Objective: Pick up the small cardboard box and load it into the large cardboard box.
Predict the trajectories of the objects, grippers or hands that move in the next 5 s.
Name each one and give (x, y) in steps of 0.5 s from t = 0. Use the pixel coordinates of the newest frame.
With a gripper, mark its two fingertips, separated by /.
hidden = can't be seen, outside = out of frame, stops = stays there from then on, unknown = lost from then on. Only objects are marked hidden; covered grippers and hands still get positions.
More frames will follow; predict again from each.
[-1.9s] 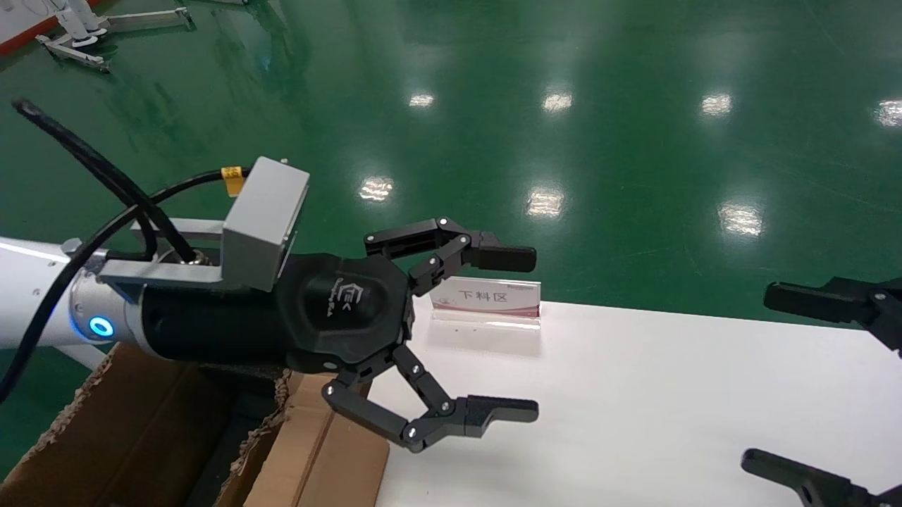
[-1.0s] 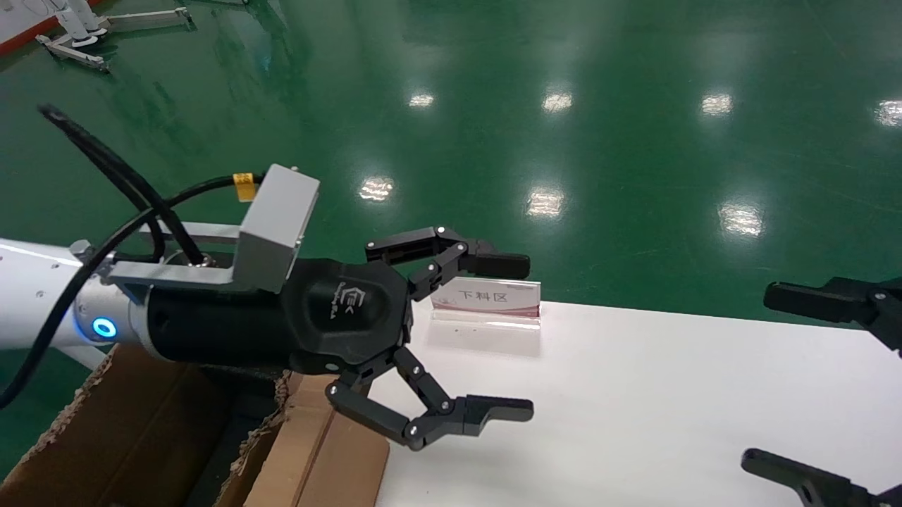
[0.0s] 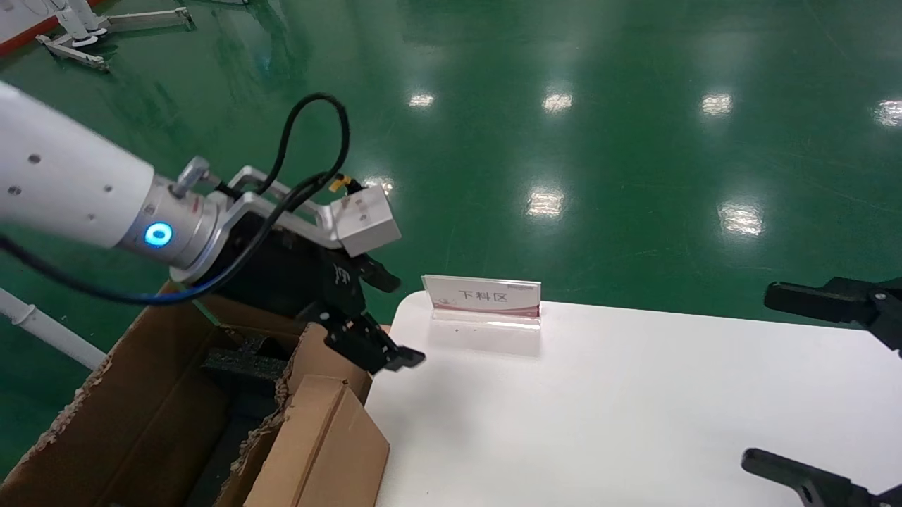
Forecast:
small cardboard box: (317, 465) (317, 465) (317, 465) (317, 465) (317, 465) (317, 465) (317, 465) (318, 465) (320, 466) (315, 435) (278, 310)
robot's left gripper: (426, 363)/(414, 298) (401, 360)/(377, 303) (371, 415)/(339, 356) (331, 473)/(292, 414) (321, 502)/(281, 445) outside/(290, 461) outside/(291, 465) outside/(296, 472) outside/(306, 483) (335, 438)/(327, 427) (339, 273)/(330, 265)

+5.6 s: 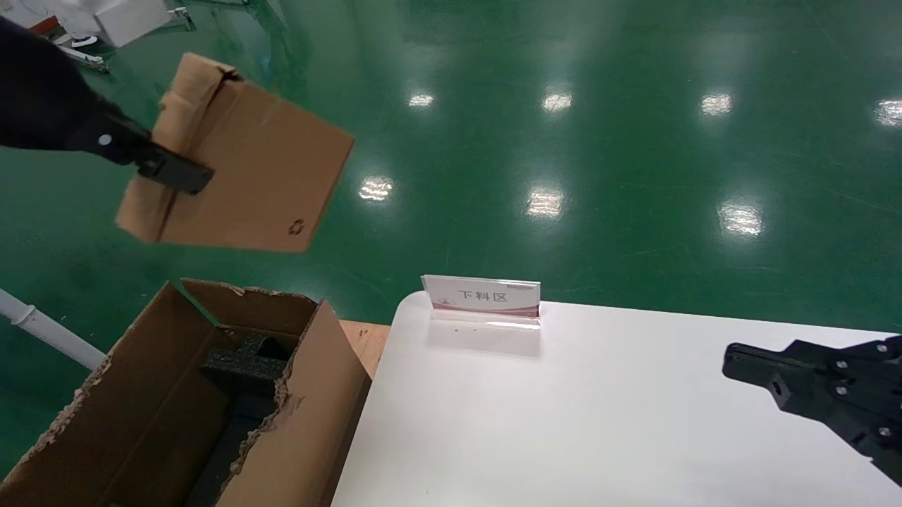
small cardboard box: (233, 159) (181, 243) (130, 326) (105, 388) (111, 412) (99, 422) (90, 427) (93, 426) (98, 424) (107, 421) (118, 421)
robot's left gripper: (224, 190)/(214, 181) (150, 273)/(139, 263) (86, 360)/(76, 350) (106, 387)/(96, 379) (124, 408)/(114, 401) (108, 417)/(98, 411) (101, 420)/(91, 414) (102, 415)/(93, 407) (105, 413)/(97, 406) (118, 411)/(109, 404) (126, 411)/(117, 405)

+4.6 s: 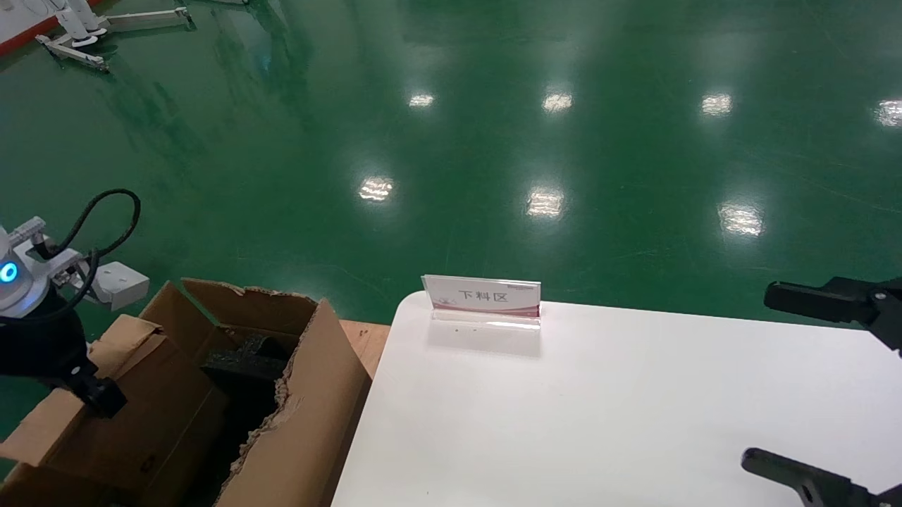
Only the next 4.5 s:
small cardboard box: (109, 420) (120, 421) (133, 427) (141, 432) (144, 438) (161, 452) (188, 470) stops
robot's left gripper: (120, 410)/(111, 404) (127, 412)/(118, 406) (140, 417)/(133, 411) (148, 425)/(142, 420) (150, 429)/(140, 421) (159, 430)/(136, 412) (202, 387)/(170, 354) (248, 325)/(220, 282) (265, 310)/(239, 264) (303, 321)/(283, 271)

